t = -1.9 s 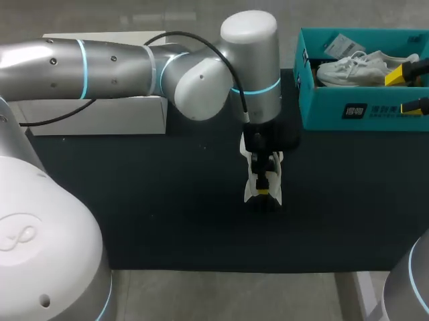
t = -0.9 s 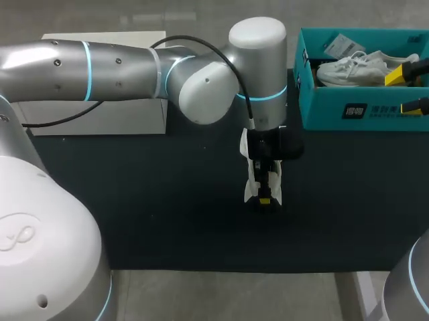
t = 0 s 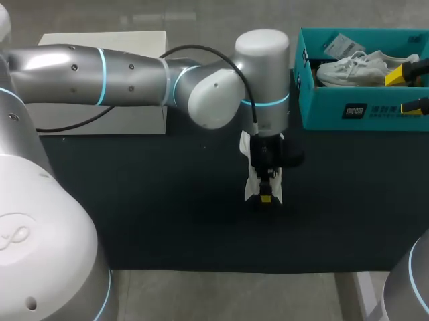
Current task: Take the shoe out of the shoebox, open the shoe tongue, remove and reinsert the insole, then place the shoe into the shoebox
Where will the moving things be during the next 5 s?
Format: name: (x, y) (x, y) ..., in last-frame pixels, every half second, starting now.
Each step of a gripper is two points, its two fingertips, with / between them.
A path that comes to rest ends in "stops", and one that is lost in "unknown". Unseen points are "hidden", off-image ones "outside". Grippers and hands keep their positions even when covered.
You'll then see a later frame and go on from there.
white sneaker with black logo: (262, 165) (262, 147) (262, 114) (259, 88) (254, 80) (226, 59) (172, 34) (126, 21) (80, 20) (49, 21) (38, 26)
left gripper: (266, 203)/(265, 191) (261, 183)/(261, 176) (260, 151)/(260, 146) (258, 128)/(258, 122) (253, 121)/(253, 116) (219, 100)/(219, 95) (159, 69)/(161, 64) (105, 50)/(107, 46) (56, 47)/(59, 44) (23, 47)/(27, 43) (12, 51)/(16, 48)

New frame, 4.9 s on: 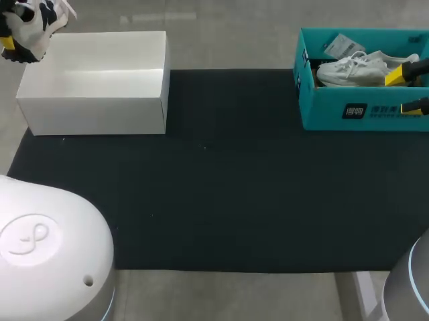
white sneaker with black logo: (38, 24) (39, 32) (42, 38) (49, 41) (56, 44) (62, 50) (64, 53) (68, 55) (75, 53) (83, 64) (90, 87)
left gripper: (11, 49)/(15, 46) (15, 57)/(20, 54) (16, 61)/(22, 57) (11, 61)/(18, 55) (5, 60)/(15, 53) (1, 58)/(13, 52) (1, 55)/(14, 51) (6, 56)/(19, 52) (14, 55)/(27, 51) (24, 67)/(36, 64) (35, 90)/(46, 87)

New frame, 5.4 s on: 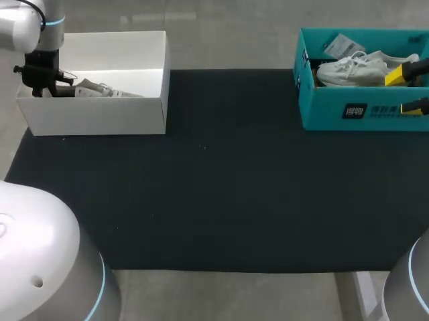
left gripper: (42, 104)/(52, 102) (38, 105)/(56, 104) (19, 83)/(55, 85) (16, 54)/(54, 55) (14, 37)/(52, 38) stops
right gripper: (385, 82)/(401, 110) (385, 82)/(401, 110) (385, 82)/(401, 110) (385, 82)/(401, 110) (394, 74)/(412, 100) (411, 59)/(425, 76) (420, 49)/(414, 57) (428, 39)/(403, 37) (428, 39)/(405, 38) (428, 43)/(410, 42) (428, 51)/(405, 50)

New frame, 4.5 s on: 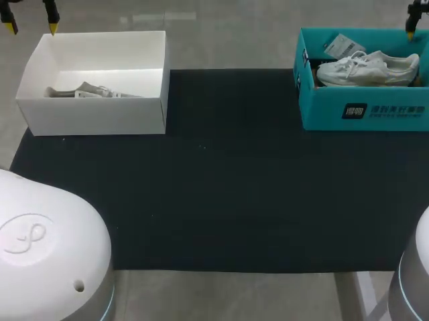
plain white sneaker: (368, 72) (368, 72) (368, 72) (368, 72) (368, 72) (368, 72) (369, 73) (374, 60) (376, 37) (376, 22) (377, 15)
right gripper: (428, 43)/(410, 42) (428, 51)/(405, 50) (428, 57)/(401, 57) (428, 64)/(400, 62) (427, 70)/(399, 68) (425, 76)/(399, 74) (421, 78)/(406, 75) (424, 66)/(414, 62) (428, 38)/(419, 35) (428, 20)/(422, 18) (428, 11)/(425, 10)

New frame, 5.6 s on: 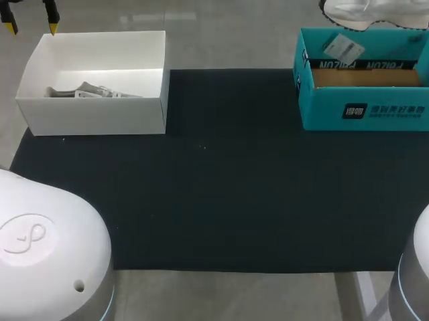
plain white sneaker: (377, 7) (369, 7) (342, 35) (305, 72) (271, 107) (252, 128) (245, 153) (242, 177) (247, 188) (254, 190) (254, 190)
right gripper: (428, 0)/(428, 0) (428, 0)/(420, 0) (408, 34)/(397, 30) (376, 73)/(364, 68) (345, 108)/(332, 103) (328, 129)/(315, 124) (316, 152)/(302, 148) (309, 176)/(296, 173) (312, 189)/(300, 185) (320, 193)/(304, 189) (326, 178)/(295, 177)

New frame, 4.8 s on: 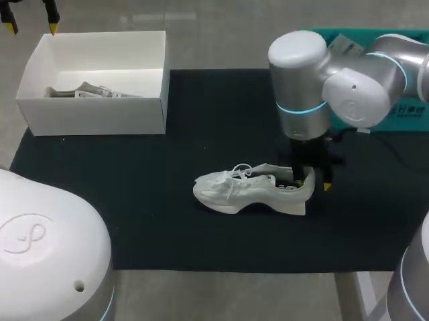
right gripper: (325, 191)/(300, 187) (328, 158)/(287, 160) (322, 147)/(285, 160) (307, 150)/(282, 170) (295, 148)/(289, 179) (293, 147)/(298, 180) (304, 145)/(312, 178) (312, 155)/(319, 186) (309, 162)/(313, 191) (309, 171)/(306, 203) (306, 173)/(302, 205)

